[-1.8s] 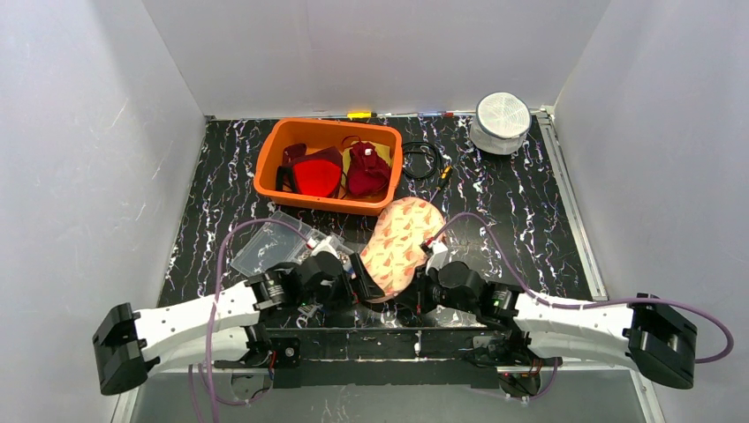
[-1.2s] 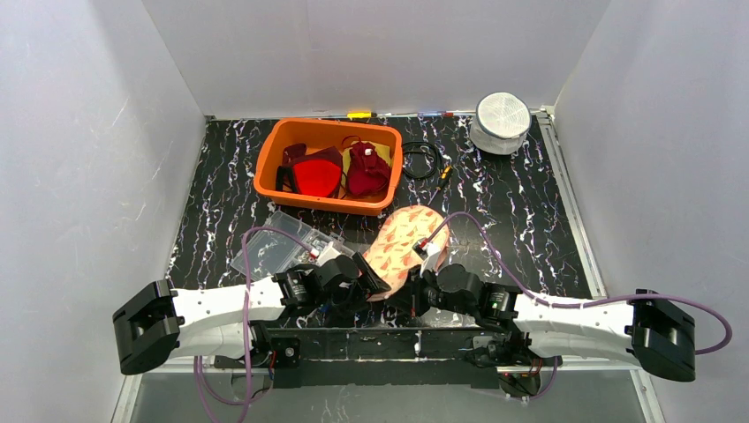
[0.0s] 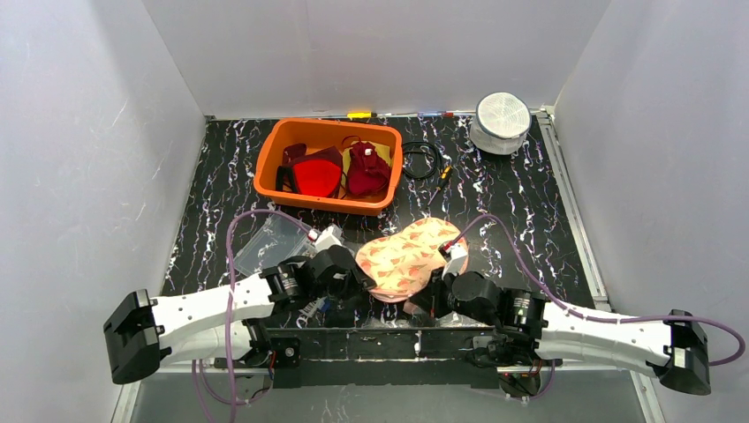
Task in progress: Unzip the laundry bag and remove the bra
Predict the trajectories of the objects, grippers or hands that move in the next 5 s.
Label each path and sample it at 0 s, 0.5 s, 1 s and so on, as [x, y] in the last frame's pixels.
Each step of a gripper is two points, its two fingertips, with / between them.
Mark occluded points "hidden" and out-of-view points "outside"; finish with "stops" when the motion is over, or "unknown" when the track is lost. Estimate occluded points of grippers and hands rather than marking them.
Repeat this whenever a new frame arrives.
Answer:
peach patterned laundry bag: [411, 259] [422, 258] [419, 261] [420, 265] [420, 266] [419, 269] stops
robot's left gripper: [372, 283]/[374, 282] [376, 274]/[378, 273] [351, 296]/[378, 282] [366, 307]/[392, 291] [369, 294]/[384, 285] [375, 287]/[376, 286] [368, 281]/[370, 280] [368, 273]/[374, 270] [358, 295]/[384, 280] [377, 297]/[400, 282] [385, 283]/[389, 280]
robot's right gripper: [412, 297]/[412, 297] [416, 297]/[416, 297] [408, 298]/[408, 298] [396, 298]/[396, 298] [396, 298]/[396, 298] [401, 298]/[401, 298] [414, 296]/[414, 296] [416, 296]/[416, 296] [408, 296]/[408, 296] stops

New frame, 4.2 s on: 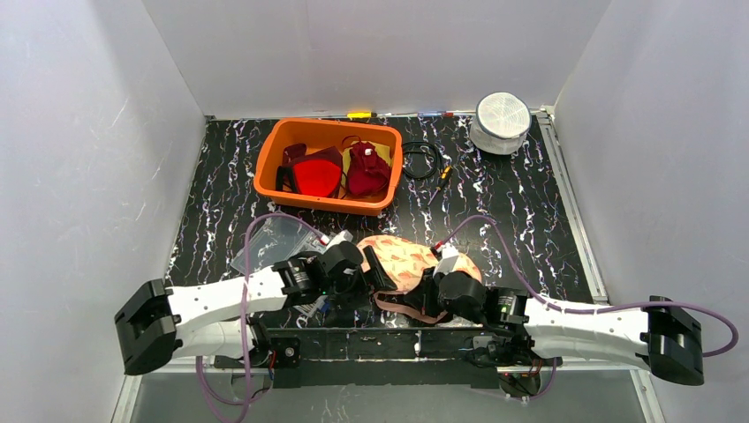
peach patterned laundry bag: [417, 273] [418, 273] [412, 271] [402, 267] [397, 263] [393, 260] [390, 258] stops
robot's left gripper: [369, 300]/[395, 285] [381, 291]/[397, 280] [384, 280]/[385, 279] [367, 272]/[368, 271] [363, 265]/[364, 265] [354, 281]/[378, 269] [368, 298]/[394, 285] [378, 291]/[400, 278] [384, 281]/[387, 279] [379, 274]/[380, 273] [371, 272]/[376, 270]

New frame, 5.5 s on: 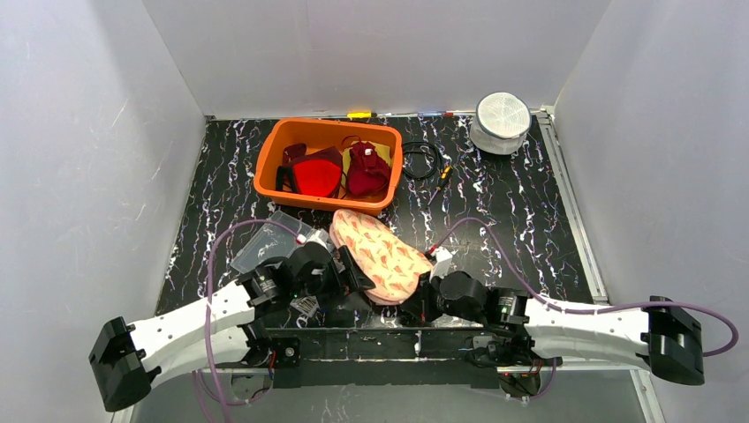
peach patterned laundry bag: [379, 257] [376, 256] [376, 256] [380, 257] [385, 258] [380, 262] [373, 262] [371, 262] [380, 261] [396, 260] [407, 258]
robot's left gripper: [351, 299]/[374, 285] [367, 305]/[391, 291] [375, 292]/[378, 290] [372, 283]/[374, 282] [375, 283]/[379, 282] [352, 303]/[376, 292] [351, 327]/[379, 313] [356, 311]/[371, 300] [358, 300]/[359, 299] [372, 294]/[374, 293] [363, 301]/[386, 290]
robot's right gripper: [402, 304]/[402, 304] [390, 304]/[390, 304] [391, 303]/[391, 303] [410, 300]/[410, 300] [419, 303]/[419, 303] [404, 308]/[404, 308] [386, 313]/[386, 313] [380, 317]/[380, 317] [387, 313]/[387, 313] [408, 310]/[408, 310] [409, 313]/[409, 313]

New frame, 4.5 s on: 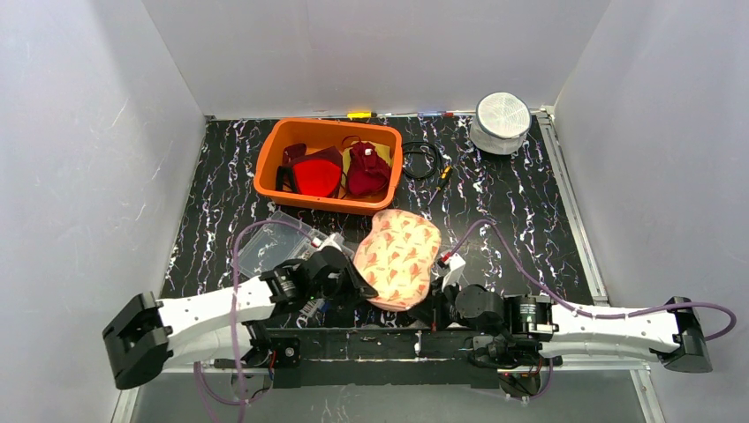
peach patterned laundry bag: [397, 259] [407, 258] [403, 259] [405, 263] [410, 267] [407, 265] [405, 265] [410, 259] [413, 256] [412, 255] [400, 245]
robot's left gripper: [374, 293]/[375, 292] [362, 302]/[385, 291] [358, 323]/[383, 307] [366, 304]/[374, 298] [369, 297]/[370, 296] [366, 296]/[368, 295] [365, 296]/[367, 294] [372, 290]/[373, 289] [373, 297]/[392, 285] [355, 297]/[379, 292] [333, 280]/[358, 279]
robot's right gripper: [409, 310]/[409, 310] [408, 313]/[408, 313] [390, 316]/[390, 316] [386, 315]/[386, 315] [397, 314]/[397, 314] [405, 314]/[405, 314] [406, 314]/[407, 314] [405, 300]/[426, 303] [424, 284]/[446, 293] [425, 268]/[443, 274] [409, 246]/[439, 241]

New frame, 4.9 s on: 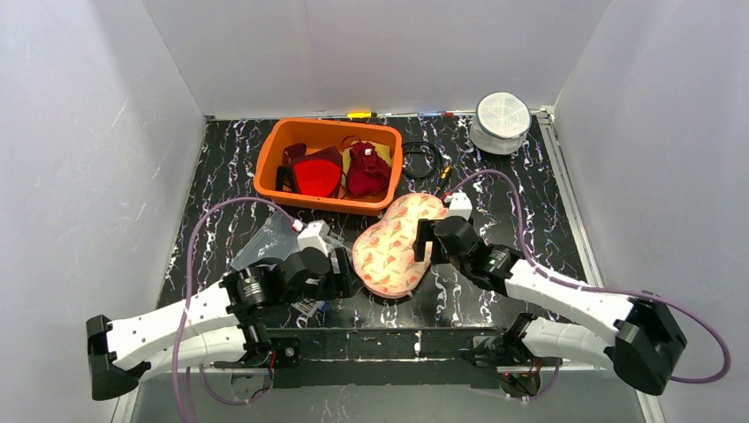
peach patterned laundry bag: [399, 245] [403, 245] [404, 245] [405, 245] [413, 248] [422, 253] [423, 254] [423, 254] [424, 254] [425, 254] [432, 257]
white bra: hidden hidden hidden [397, 252] [407, 255] hidden hidden hidden hidden hidden [420, 258]
robot's left gripper: [338, 284]/[362, 282] [301, 274]/[323, 268] [285, 285]/[306, 276] [288, 285]/[309, 277] [317, 281]/[341, 277] [331, 281]/[355, 278] [337, 275]/[360, 272] [323, 283]/[347, 279] [321, 286]/[344, 282] [331, 281]/[356, 279] [362, 267]/[389, 267]
robot's right gripper: [414, 245]/[444, 243] [364, 271]/[387, 255] [354, 271]/[370, 260] [373, 260]/[373, 260] [446, 262]/[446, 262] [466, 262]/[484, 265] [396, 262]/[423, 250] [380, 279]/[402, 263] [395, 270]/[395, 270] [434, 250]/[434, 250] [472, 258]/[472, 258]

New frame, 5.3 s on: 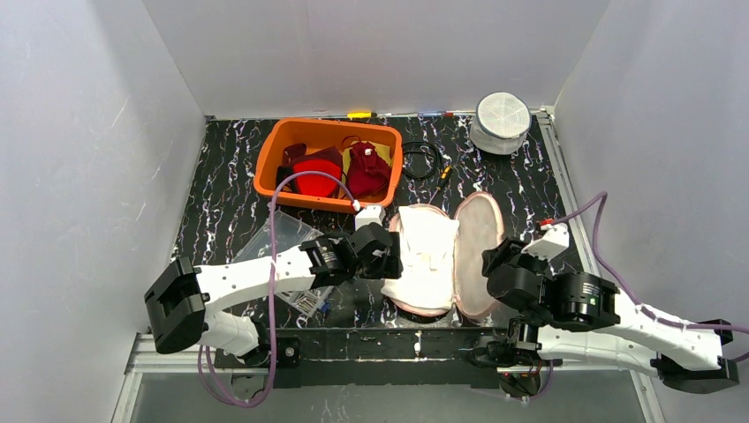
robot's left gripper: [374, 266]/[401, 267] [367, 269]/[394, 270] [345, 276]/[370, 275] [352, 274]/[377, 275] [353, 280]/[377, 279] [393, 263]/[404, 264] [396, 279]/[397, 279] stops
robot's right gripper: [485, 252]/[504, 258] [459, 234]/[492, 236] [438, 254]/[466, 260] [428, 255]/[449, 262] [423, 256]/[444, 262] [434, 257]/[455, 263] [430, 263]/[449, 273] [429, 265]/[448, 275] [431, 257]/[452, 264] [427, 254]/[441, 260] [424, 259]/[439, 264]

